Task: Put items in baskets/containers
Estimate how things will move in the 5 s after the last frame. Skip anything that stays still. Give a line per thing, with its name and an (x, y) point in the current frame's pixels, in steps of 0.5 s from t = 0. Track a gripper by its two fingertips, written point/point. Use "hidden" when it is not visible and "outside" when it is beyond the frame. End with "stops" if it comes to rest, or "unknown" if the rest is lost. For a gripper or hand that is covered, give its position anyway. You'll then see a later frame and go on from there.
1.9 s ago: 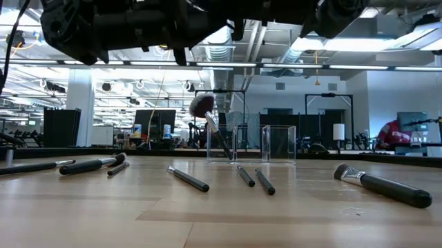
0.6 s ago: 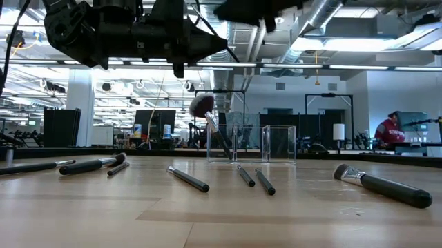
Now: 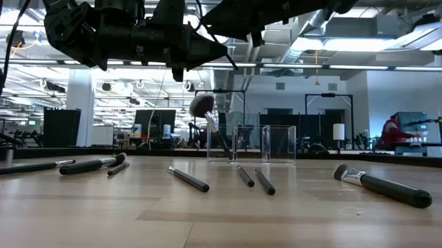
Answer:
thin black makeup brush: (215, 40) (216, 49) (217, 57) (218, 66) (217, 67) (221, 76) (238, 94) (253, 112) (250, 130) (249, 141) (249, 141)
robot's left gripper: (226, 51)/(226, 50) (225, 61)/(225, 60) (223, 73)/(224, 73) (223, 74)/(223, 74) (223, 75)/(223, 74) (219, 84)/(220, 83) (214, 87)/(217, 84) (219, 81)/(221, 77) (211, 89)/(212, 84) stops
robot's right gripper: (201, 22)/(206, 30) (198, 48)/(199, 49) (198, 40)/(198, 41) (199, 37)/(201, 40) (200, 40)/(201, 40) (209, 51)/(209, 51) (230, 66)/(230, 66) (241, 94)/(241, 94) (237, 94)/(243, 95) (260, 88)/(266, 99) (343, 115)/(358, 125)

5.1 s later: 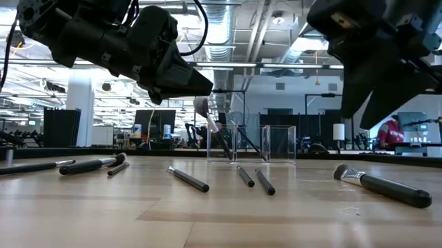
thick angled makeup brush: (382, 186) (382, 186) (383, 187) (346, 162) (309, 137) (273, 112) (274, 125) (275, 137) stops
robot's left gripper: (210, 91)/(211, 86) (207, 95)/(209, 91) (207, 96)/(208, 92) (206, 98)/(207, 94) (197, 111)/(199, 109) (198, 112)/(199, 109) (191, 121)/(192, 118) (147, 115)/(149, 112) (81, 150)/(83, 148) (71, 163)/(74, 163) (77, 155)/(79, 154)
robot's right gripper: (345, 119)/(361, 128) (340, 175)/(359, 182) (326, 186)/(336, 189) (278, 108)/(279, 109) (282, 67)/(283, 67) (255, 90)/(255, 90) (251, 116)/(254, 115) (247, 73)/(252, 75) (246, 55)/(251, 59) (245, 52)/(250, 56) (245, 52)/(249, 56)

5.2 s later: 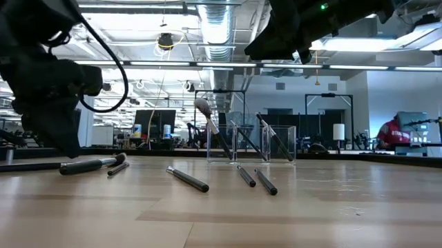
long medium-width makeup brush: (41, 166) (44, 166) (52, 159) (59, 148) (77, 117) (101, 70) (112, 37) (118, 24) stops
robot's left gripper: (75, 156)/(77, 154) (88, 171)/(89, 172) (91, 170)/(91, 170) (107, 140)/(107, 139) (125, 117)/(125, 117) (142, 28)/(142, 27) (149, 4)/(149, 3) (153, 1)/(152, 0) (153, 2)/(152, 1) outside outside
robot's right gripper: (245, 52)/(249, 56) (245, 52)/(249, 57) (245, 53)/(250, 57) (227, 48)/(230, 54) (141, 86)/(148, 100) (130, 55)/(138, 70) (128, 22)/(134, 41) outside/(131, 16) (125, 5)/(128, 18) (123, 12)/(128, 29) (124, 14)/(128, 25)

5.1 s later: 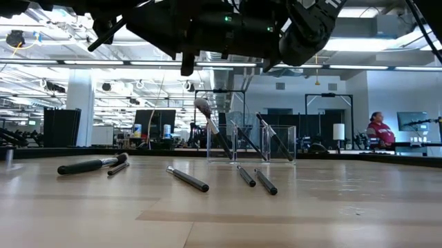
long medium-width makeup brush: (119, 25) (122, 32) (132, 47) (162, 80) (206, 116) (227, 132) (231, 134) stops
thick round-headed makeup brush: (93, 165) (93, 165) (93, 165) (93, 165) (93, 165) (93, 165) (93, 165) (93, 165) (89, 165) (74, 162) (77, 151)
robot's left gripper: outside (158, 9)/(157, 8) (158, 10)/(158, 8) (158, 21)/(159, 14) (157, 21)/(157, 13) (140, 103)/(144, 99) (133, 131)/(135, 127) (108, 139)/(110, 136) (110, 162)/(118, 160) (113, 162)/(117, 161) (114, 160)/(115, 160)
robot's right gripper: (125, 15)/(127, 23) (125, 15)/(127, 20) (126, 25)/(126, 27) (181, 54)/(182, 55) (217, 98)/(218, 98) (214, 106)/(217, 106) (207, 88)/(215, 89) (206, 59)/(215, 63) stops

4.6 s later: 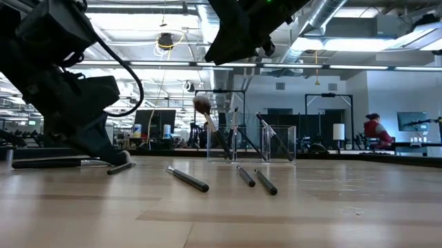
thick round-headed makeup brush: (71, 162) (78, 148) (91, 128) (106, 100) (117, 80) (122, 87) (126, 94) (131, 92) (136, 82) (137, 82) (156, 77)
robot's left gripper: (113, 162)/(115, 161) (114, 158)/(115, 158) (128, 120)/(129, 119) (148, 83)/(148, 81) (154, 59)/(154, 57) (154, 56)/(154, 55) (154, 57)/(154, 57) (154, 59)/(154, 59) (156, 49)/(156, 49) stops
robot's right gripper: (207, 59)/(214, 62) (204, 58)/(212, 61) (145, 85)/(153, 92) (109, 106)/(118, 115) (99, 66)/(109, 76) (102, 91)/(111, 102) (105, 99)/(114, 109) (144, 81)/(154, 87) (135, 63)/(144, 71) (140, 71)/(144, 74) (140, 70)/(142, 72)

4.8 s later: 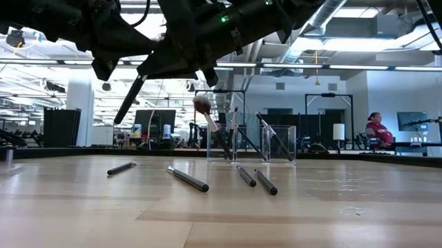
long medium-width makeup brush: (231, 134) (231, 134) (229, 133) (226, 133) (223, 133) stops
thick round-headed makeup brush: (138, 83) (182, 68) (227, 80) (233, 122) (239, 131) (242, 136) stops
slim silver-tipped makeup brush: (122, 168) (122, 168) (122, 168) (122, 168) (122, 168) (122, 168) (121, 168) (116, 167) (96, 164) (96, 162) (98, 153)
robot's left gripper: (156, 48)/(156, 48) (156, 53)/(156, 43) (158, 56)/(159, 45) (158, 55)/(158, 44) (157, 60)/(157, 47) (156, 102)/(157, 93) (130, 139)/(135, 135) (131, 164)/(137, 162) (132, 168)/(133, 168) (108, 173)/(112, 172) (109, 173)/(111, 173)
robot's right gripper: (141, 71)/(143, 73) (171, 63)/(173, 64) (227, 55)/(229, 56) (231, 107)/(234, 107) (226, 104)/(233, 103) (243, 89)/(254, 95) (248, 122)/(261, 126) (236, 122)/(247, 125) (235, 122)/(245, 125) (232, 121)/(243, 124) (218, 111)/(228, 115)

